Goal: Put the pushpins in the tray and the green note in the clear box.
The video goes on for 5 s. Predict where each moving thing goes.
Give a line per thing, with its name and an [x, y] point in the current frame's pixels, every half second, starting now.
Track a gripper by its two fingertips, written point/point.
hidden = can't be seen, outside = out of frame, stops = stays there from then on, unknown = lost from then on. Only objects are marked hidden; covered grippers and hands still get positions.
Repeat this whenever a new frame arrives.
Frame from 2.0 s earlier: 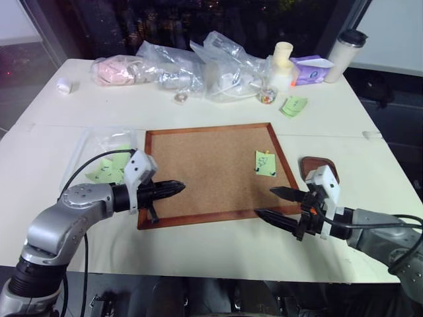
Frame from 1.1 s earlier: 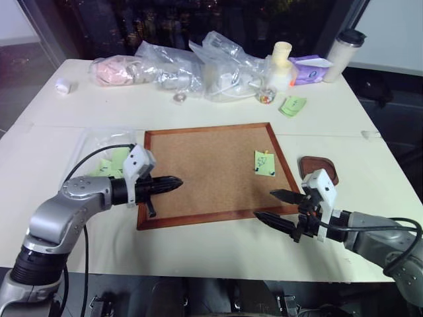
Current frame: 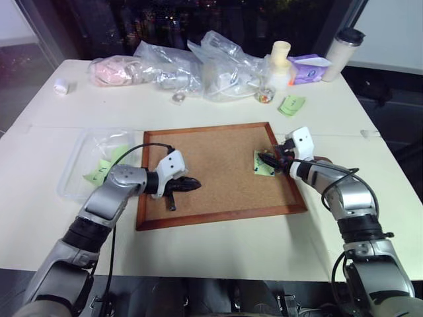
teal pushpin: [272, 172] [271, 172] [269, 171] [270, 172] [272, 172] [272, 172] hidden hidden hidden hidden [311, 177]
right gripper: [258, 154]/[274, 146] [262, 151]/[266, 149] [282, 129]/[284, 127] [317, 163]/[319, 161] [309, 163]/[328, 160] [262, 172]/[286, 161] [268, 171]/[275, 168] [277, 159]/[280, 157] [301, 147]/[303, 145] [316, 166]/[322, 164] [306, 165]/[322, 163]

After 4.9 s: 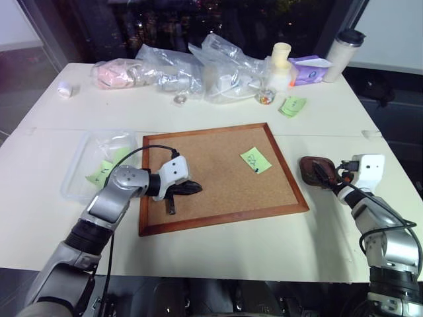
green paper note: [256, 160] [256, 160] [256, 160] [254, 161] [260, 149] [261, 146] [261, 142] [258, 139] [260, 140] [260, 142] [252, 143]
left gripper: [203, 190]/[201, 187] [203, 190]/[201, 187] [203, 190]/[201, 187] [202, 190]/[200, 188] [202, 190]/[200, 188] [207, 143]/[201, 134] [230, 138]/[242, 125] [251, 144]/[267, 128] [258, 140]/[267, 130] [256, 135]/[258, 133] [256, 136]/[257, 134]
right gripper: [312, 164]/[329, 163] [283, 165]/[296, 163] [254, 166]/[262, 162] [250, 166]/[252, 164] [261, 148]/[264, 146] [261, 145]/[264, 143] [261, 140]/[264, 138] [258, 138]/[261, 136] [261, 133]/[264, 131] [273, 122]/[276, 120] [292, 144]/[296, 142]

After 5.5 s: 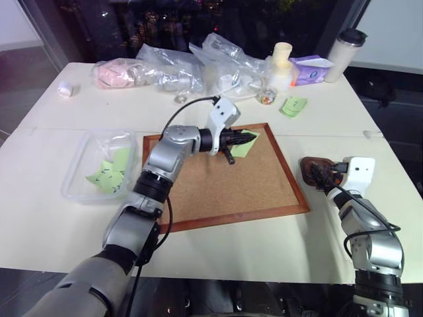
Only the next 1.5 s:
green paper note: [244, 143] [221, 116] [110, 151] [110, 169]
dark blue pushpin: hidden hidden [218, 203] [169, 209]
left gripper: [256, 137]/[255, 135] [233, 104]/[231, 102] [102, 141]/[105, 140] [81, 159]/[107, 153]
right gripper: [311, 166]/[317, 164] [308, 155]/[332, 159] [230, 177]/[243, 152] [223, 180]/[234, 155]

